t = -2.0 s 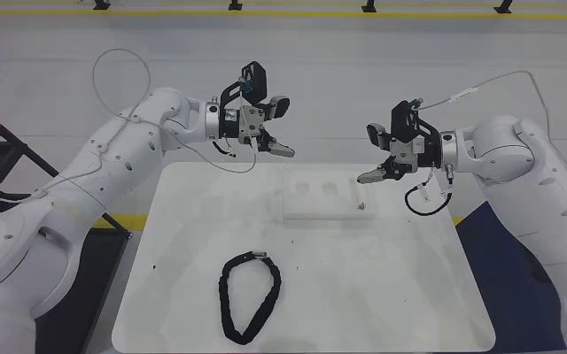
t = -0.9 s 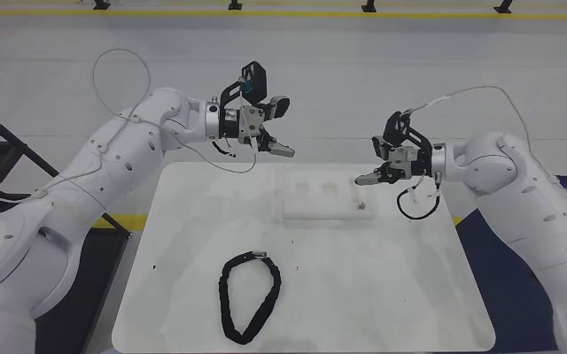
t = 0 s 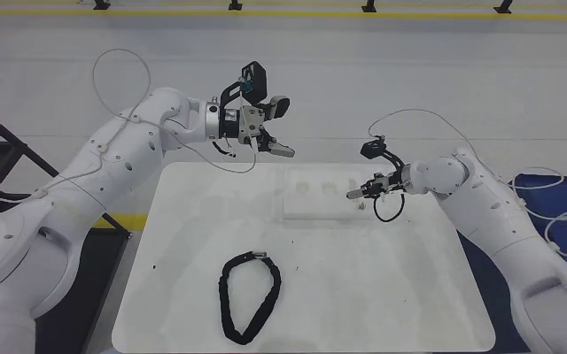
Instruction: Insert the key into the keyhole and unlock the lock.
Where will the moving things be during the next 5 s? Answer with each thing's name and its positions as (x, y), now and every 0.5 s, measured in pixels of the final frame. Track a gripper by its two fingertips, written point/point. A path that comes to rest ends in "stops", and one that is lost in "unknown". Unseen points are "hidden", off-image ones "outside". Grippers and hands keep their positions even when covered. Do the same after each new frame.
small metal key: (361, 206) (361, 206) (361, 206) (361, 206) (361, 206) hidden hidden hidden hidden (346, 199) (344, 200)
robot's right gripper: (347, 196)/(373, 183) (340, 201)/(373, 199) (338, 200)/(372, 200) (337, 202)/(377, 200) (336, 207)/(373, 206) (348, 207)/(366, 207) (353, 208)/(361, 209) (358, 206)/(359, 206) (357, 196)/(358, 196) (345, 199)/(347, 199) (341, 202)/(341, 202)

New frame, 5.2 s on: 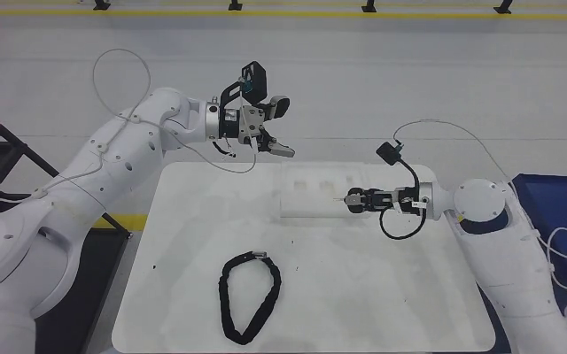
small metal key: (343, 200) (349, 190) stops
robot's left gripper: (287, 102)/(293, 155) (287, 102)/(293, 155) (287, 102)/(293, 155) (283, 135)/(287, 184) (276, 169)/(277, 216) (264, 197)/(265, 240) (261, 201)/(263, 243) (253, 203)/(255, 247) (251, 227)/(245, 276) (257, 232)/(248, 280) (260, 241)/(254, 271)

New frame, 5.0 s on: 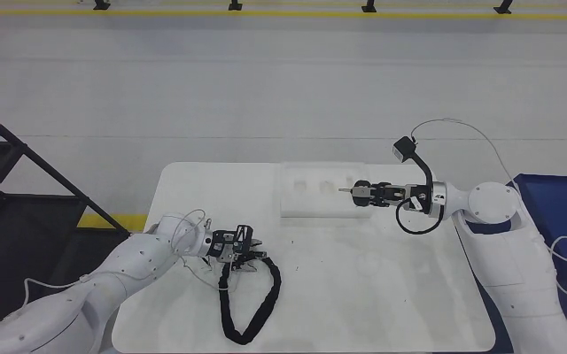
small metal key: (349, 190) (349, 190) (346, 196) (348, 207) (349, 215) (347, 218) (343, 221) (345, 218) stops
black chain lock: (250, 296) (251, 294) (259, 280) (283, 252) (302, 237) (308, 239) (314, 237) (321, 236) stops
robot's left gripper: (260, 241)/(254, 271) (264, 254)/(263, 255) (270, 237)/(270, 239) (294, 222)/(294, 224) (313, 210)/(313, 212) (314, 210)/(314, 212) (325, 216)/(325, 218) stops
robot's right gripper: (350, 191)/(350, 191) (350, 191)/(350, 191) (348, 193)/(348, 193) (344, 209)/(344, 209) (349, 213)/(350, 214) (349, 213)/(349, 214) (343, 223)/(344, 223) (345, 217)/(346, 218) (344, 217)/(345, 217) stops

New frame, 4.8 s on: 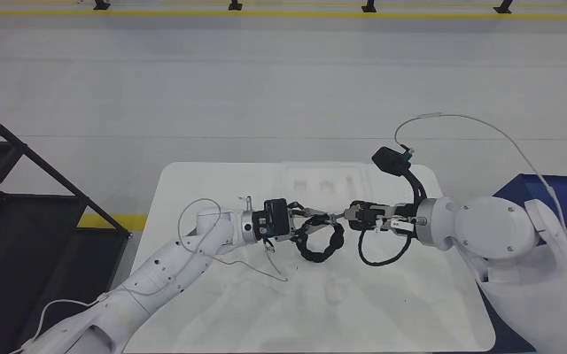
small metal key: (345, 215) (343, 215) (342, 213) (342, 212) (343, 208) (345, 205) (349, 198) (348, 197) (344, 200) (341, 202) (339, 201)
robot's right gripper: (344, 213)/(345, 213) (342, 212)/(343, 212) (341, 208)/(342, 209) (341, 205)/(342, 206) (340, 205)/(341, 205) (342, 197)/(342, 197) (341, 192)/(342, 192) (347, 184)/(348, 184) (341, 189)/(342, 189) stops

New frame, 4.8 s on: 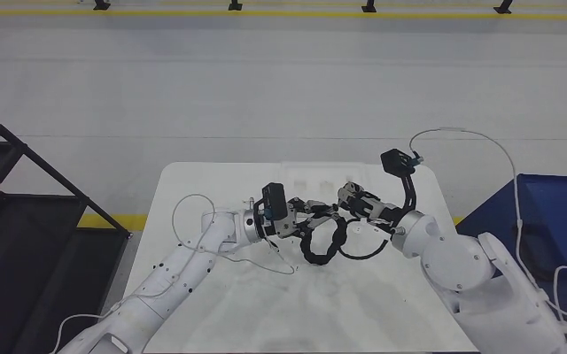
small metal key: (340, 201) (338, 202) (335, 200) (334, 200) (341, 196) (346, 204) (351, 203) (348, 211) stops
black chain lock: (324, 235) (327, 242) (325, 235) (321, 227) (315, 225) (319, 229) (319, 228) (327, 227) stops
robot's left gripper: (330, 209)/(330, 211) (333, 211)/(333, 213) (328, 207)/(329, 209) (323, 202)/(324, 204) (318, 197)/(319, 199) (323, 205)/(324, 207) (323, 203)/(324, 205) (335, 207)/(335, 209) stops
robot's right gripper: (338, 190)/(338, 190) (334, 191)/(335, 191) (332, 191)/(333, 192) (332, 195)/(332, 195) (338, 189)/(338, 189) (343, 198)/(344, 198) (348, 197)/(348, 197) (346, 206)/(347, 206) stops

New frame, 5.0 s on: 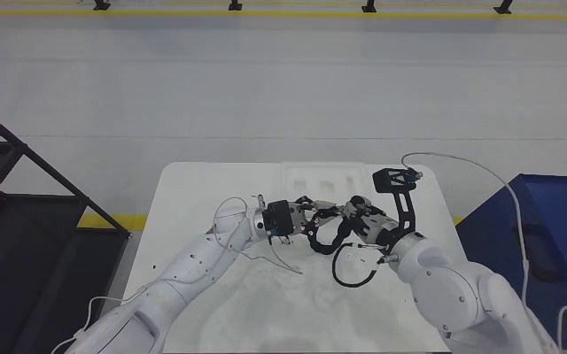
small metal key: (346, 209) (343, 209) (346, 206) (348, 199) (351, 193) (352, 194) (353, 198) (353, 207) (354, 215) (355, 218) (356, 220)
robot's left gripper: (337, 207)/(337, 209) (338, 207)/(338, 209) (335, 204)/(335, 206) (331, 201)/(331, 203) (332, 198)/(332, 200) (333, 200)/(334, 202) (337, 203)/(337, 205) (337, 204)/(337, 206) (339, 215)/(339, 217) stops
robot's right gripper: (345, 203)/(346, 203) (342, 203)/(343, 203) (322, 203)/(364, 200) (329, 241)/(374, 208) (328, 250)/(368, 213) (348, 250)/(369, 190) (339, 260)/(355, 196) (347, 253)/(363, 188) (353, 242)/(362, 191) (359, 221)/(360, 213) (354, 220)/(354, 218)

